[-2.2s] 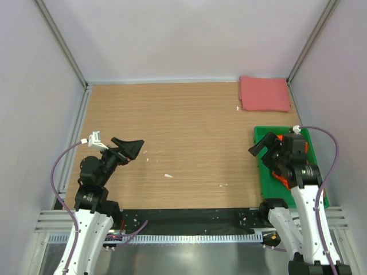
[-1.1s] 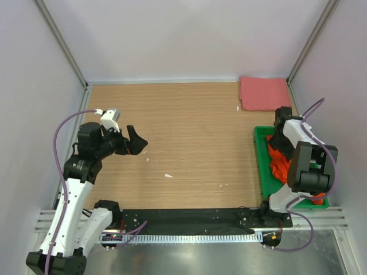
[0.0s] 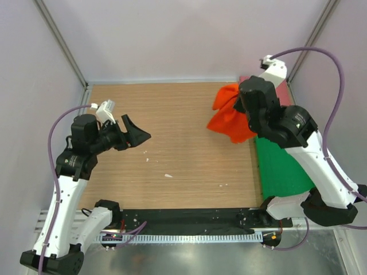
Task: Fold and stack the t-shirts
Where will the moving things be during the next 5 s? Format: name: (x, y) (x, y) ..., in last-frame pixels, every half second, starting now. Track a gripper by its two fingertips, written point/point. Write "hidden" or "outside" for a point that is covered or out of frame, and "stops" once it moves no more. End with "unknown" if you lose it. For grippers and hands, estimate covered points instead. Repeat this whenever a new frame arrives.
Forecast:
orange t-shirt: (236, 113) (178, 151) (178, 151) (178, 150) (181, 133) (184, 123) (181, 153) stops
robot's left gripper: (137, 137)/(150, 134) (134, 152)/(146, 146) (163, 135)/(179, 131) (167, 141)/(181, 139) (176, 112)/(176, 112) (132, 140)/(149, 132) (133, 156)/(149, 147) (142, 136)/(159, 132) (152, 139)/(161, 137) (154, 141)/(159, 140) (154, 143)/(154, 143)
robot's right gripper: (242, 94)/(242, 94) (204, 159)/(218, 158) (213, 162)/(225, 167) (207, 164)/(218, 169) (217, 129)/(217, 129) (222, 165)/(231, 167) (218, 158)/(231, 163) (221, 142)/(231, 146) (218, 131)/(229, 133) (217, 128)/(227, 130) (219, 126)/(222, 127)

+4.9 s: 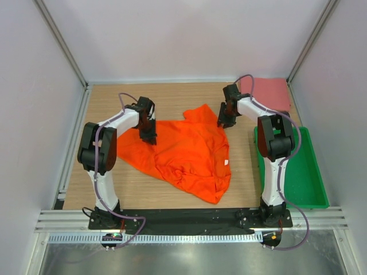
orange t-shirt: (181, 153) (186, 145) (183, 140) (180, 140) (180, 140) (180, 140) (180, 140) (180, 141) (183, 153) (184, 157) (182, 153)
robot's left gripper: (154, 144)/(156, 143) (135, 140)/(135, 140) (109, 165)/(121, 156) (142, 120)/(152, 116) (147, 125)/(156, 121) (147, 128)/(155, 124) (146, 127)/(154, 123) (146, 127)/(153, 123) (142, 128)/(150, 123) (140, 126)/(150, 122) (140, 121)/(151, 115)
robot's right gripper: (218, 126)/(223, 127) (228, 117)/(228, 117) (227, 110)/(236, 112) (218, 151)/(226, 151) (224, 160)/(228, 160) (224, 156)/(227, 156) (224, 158)/(226, 158) (227, 160)/(227, 160) (233, 208)/(236, 209) (219, 135)/(231, 136) (219, 114)/(229, 115)

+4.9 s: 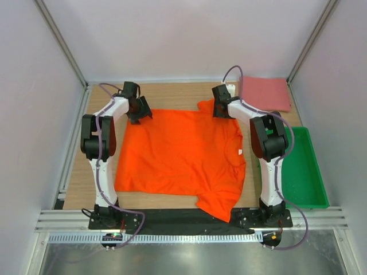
orange t-shirt: (183, 155) (178, 138) (177, 137) (177, 137) (177, 137) (177, 137) (178, 138) (180, 140) (181, 141) (181, 142) (179, 138)
robot's left gripper: (141, 123)/(151, 118) (134, 112)/(144, 105) (113, 122)/(127, 114) (113, 172)/(120, 160) (110, 179)/(113, 169) (111, 181)/(113, 173) (111, 173)/(111, 173) (111, 173)/(111, 173) (111, 174)/(111, 174) (113, 180)/(113, 180) (109, 172)/(109, 172)
robot's right gripper: (220, 116)/(231, 117) (211, 96)/(221, 97) (216, 122)/(230, 123) (217, 167)/(227, 170) (217, 169)/(227, 172) (219, 176)/(229, 179) (225, 186)/(232, 191) (222, 182)/(222, 182) (234, 186)/(234, 186) (232, 184)/(232, 184) (232, 164)/(232, 164)

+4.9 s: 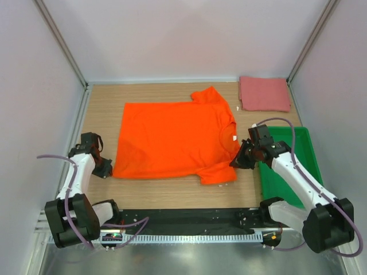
orange t-shirt: (179, 138) (179, 134) (179, 130) (179, 129) (179, 128) stops
robot's left gripper: (110, 175)/(110, 175) (114, 157)/(114, 157) (117, 144)/(117, 144) (118, 143)/(118, 143) (118, 141)/(118, 141) (118, 136)/(118, 136) (117, 133)/(117, 133) (118, 133)/(118, 133) (112, 128)/(117, 123) (131, 139)/(132, 138) (130, 145)/(130, 145)
robot's right gripper: (231, 165)/(231, 165) (232, 153)/(232, 153) (233, 145)/(233, 145) (231, 143)/(231, 143) (231, 142)/(231, 142) (231, 142)/(231, 142) (230, 137)/(230, 137) (230, 137)/(230, 137) (229, 131)/(234, 134) (199, 132)/(202, 133) (196, 149)/(196, 149)

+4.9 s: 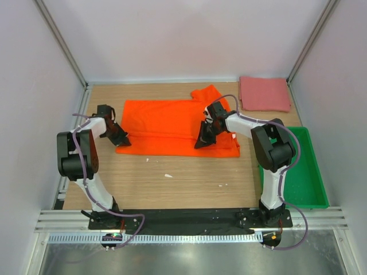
robot's left gripper: (130, 144)/(130, 144) (131, 134)/(132, 133) (133, 139)/(133, 138) (128, 134)/(130, 132) (135, 141)/(137, 140) (125, 126)/(130, 121) (121, 105)/(127, 101) (119, 103)/(125, 99) (118, 105)/(123, 100) (118, 106)/(123, 102) (122, 103)/(126, 101)
robot's right gripper: (195, 147)/(196, 148) (195, 149)/(196, 149) (188, 143)/(189, 144) (188, 140)/(189, 140) (188, 137)/(188, 138) (190, 121)/(196, 124) (218, 79)/(225, 83) (209, 84)/(217, 87) (207, 89)/(210, 90) stops

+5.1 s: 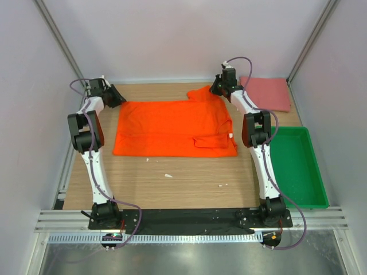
orange t-shirt: (175, 125) (175, 125) (176, 125) (176, 124) (176, 125) (175, 127) (175, 129) (175, 132) (174, 133) stops
robot's left gripper: (123, 103)/(126, 101) (125, 101)/(125, 101) (124, 103)/(124, 103) (123, 103)/(123, 103) (122, 102)/(122, 102) (120, 100)/(120, 100) (122, 104)/(122, 104) (121, 107)/(121, 107) (120, 111)/(120, 111) (119, 113)/(119, 113) (118, 119)/(118, 119)
robot's right gripper: (209, 91)/(209, 91) (210, 91)/(210, 91) (217, 88)/(217, 88) (216, 88)/(216, 88) (219, 87)/(219, 87) (220, 96)/(220, 96) (222, 100)/(222, 100) (221, 108)/(221, 108) (217, 114)/(217, 114) (218, 121)/(218, 121) (219, 125)/(219, 125)

